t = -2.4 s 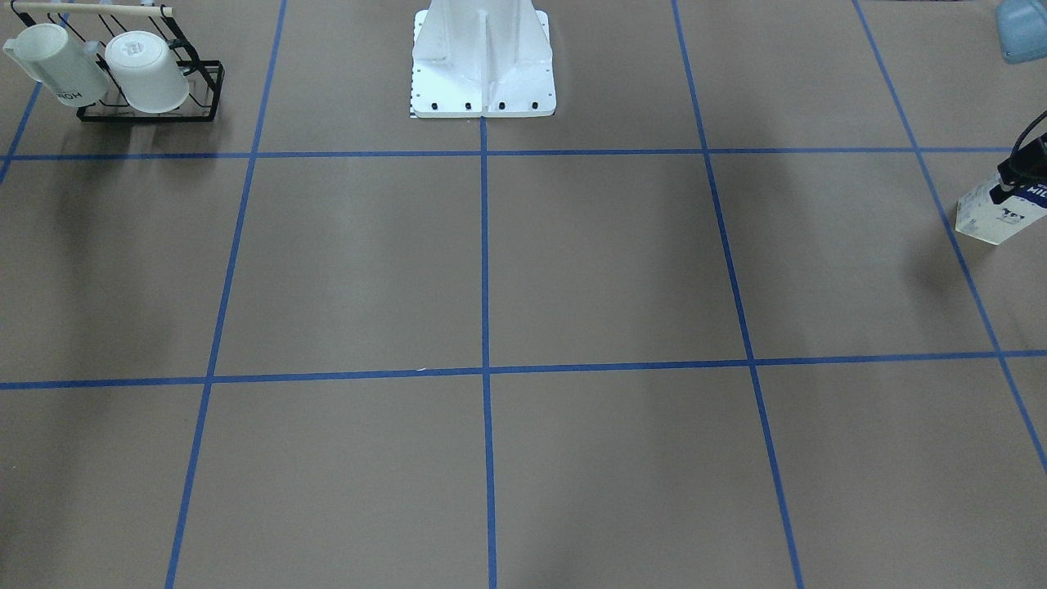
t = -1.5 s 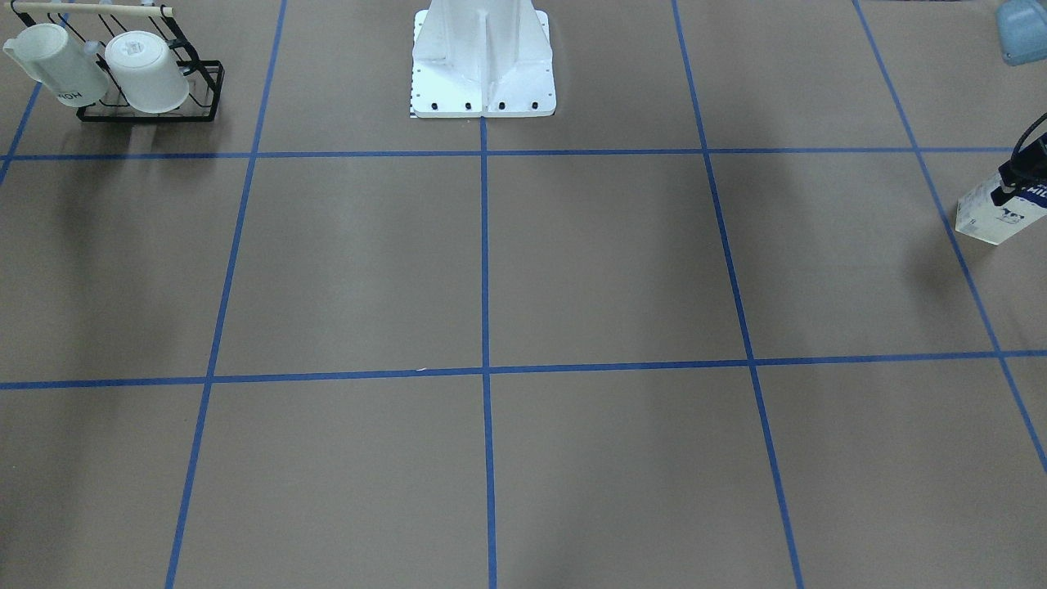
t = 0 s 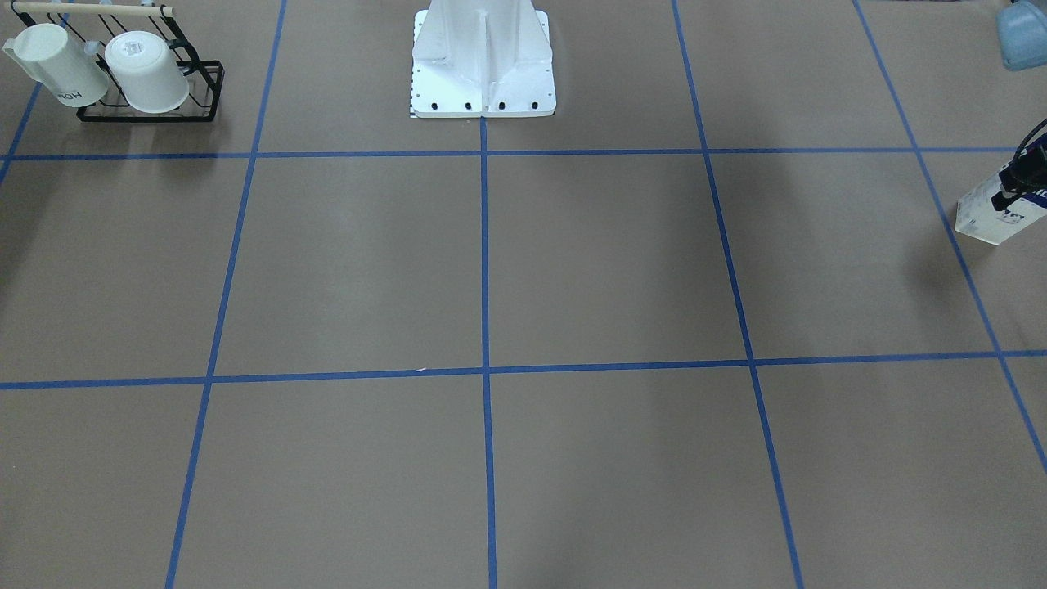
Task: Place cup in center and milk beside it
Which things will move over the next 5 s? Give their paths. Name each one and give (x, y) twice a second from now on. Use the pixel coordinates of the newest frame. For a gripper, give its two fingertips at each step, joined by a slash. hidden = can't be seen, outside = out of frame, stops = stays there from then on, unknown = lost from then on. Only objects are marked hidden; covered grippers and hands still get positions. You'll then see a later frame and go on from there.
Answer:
white mug with handle: hidden hidden hidden hidden hidden hidden (136, 294) (357, 283) (462, 277) (489, 304) (487, 332)
robot's right gripper: outside outside outside outside outside outside (82, 312)/(78, 314) (352, 288)/(349, 290) (447, 280)/(444, 281) (472, 315)/(469, 316) (469, 355)/(467, 356)

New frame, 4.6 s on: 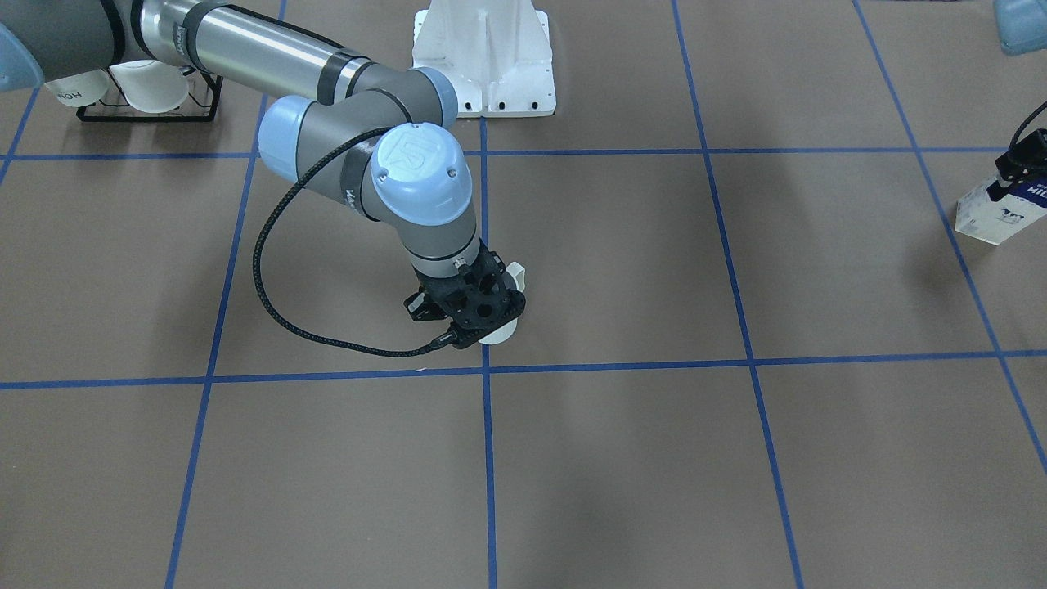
white mug with handle: (492, 308) (487, 336) (484, 343) stops
robot's left gripper: outside/(995, 196) outside/(996, 194) outside/(996, 194) outside/(996, 194) outside/(1018, 178) outside outside outside outside outside outside
robot's right gripper: (474, 322)/(471, 324) (469, 356)/(466, 358) (467, 362)/(463, 364) (484, 357)/(456, 373) (456, 355)/(390, 390) (340, 358)/(269, 386) (306, 353)/(235, 380) (290, 346)/(218, 371) (287, 347)/(214, 372) (281, 344)/(209, 368) (277, 342)/(205, 366)

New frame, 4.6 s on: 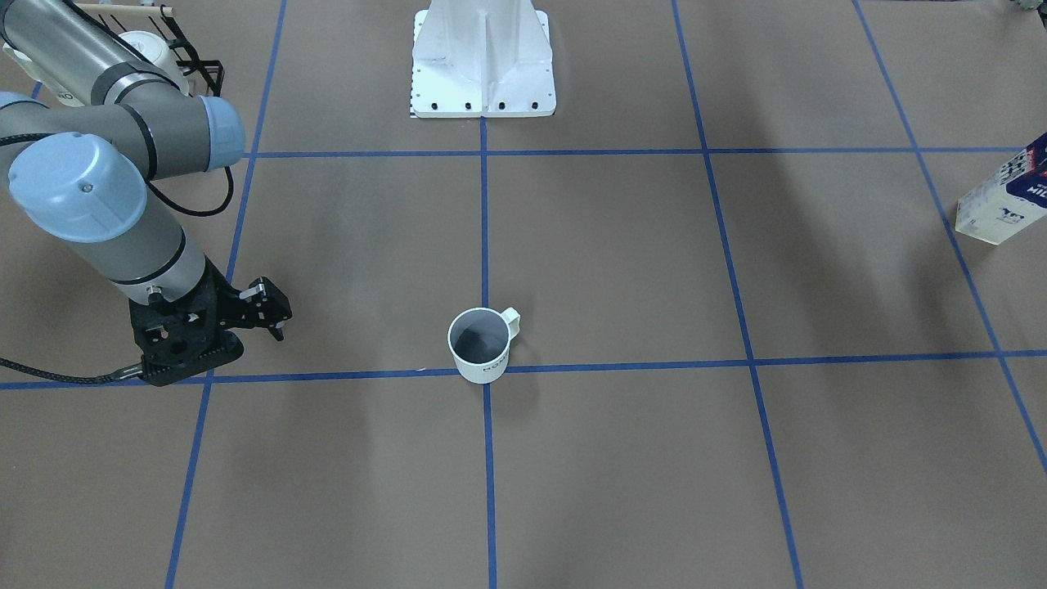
blue and white milk carton: (1009, 198) (1009, 198) (1009, 198) (1009, 198) (1009, 198) (1009, 198) (1009, 200) (1008, 201) (985, 227) (943, 276) (820, 321)
robot's left gripper: outside outside outside outside outside outside outside outside outside (1033, 227)/(1038, 255) (854, 290)/(849, 325)
robot's right gripper: (281, 343)/(208, 368) (276, 342)/(204, 365) (277, 340)/(206, 363) (277, 339)/(206, 362) (277, 339)/(206, 362) (276, 338)/(205, 362) (275, 338)/(204, 361) (269, 332)/(199, 355) (238, 320)/(166, 342) (86, 298)/(10, 308) outside

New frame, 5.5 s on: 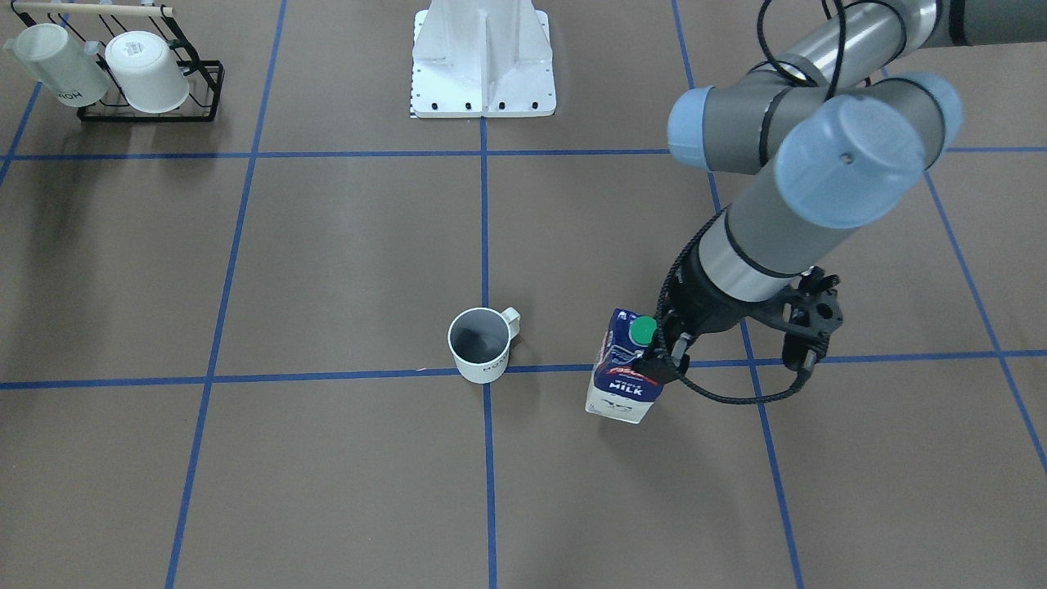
blue and white milk carton: (628, 366) (575, 387) (551, 393) stops
robot's left gripper: (659, 326)/(644, 363) (590, 351)/(575, 388) (570, 351)/(554, 388) (566, 342)/(546, 385) (583, 318)/(555, 374) (722, 289)/(691, 329) (931, 283)/(876, 293) outside/(1026, 243) outside/(1016, 201) outside/(1002, 185) outside/(1000, 179)

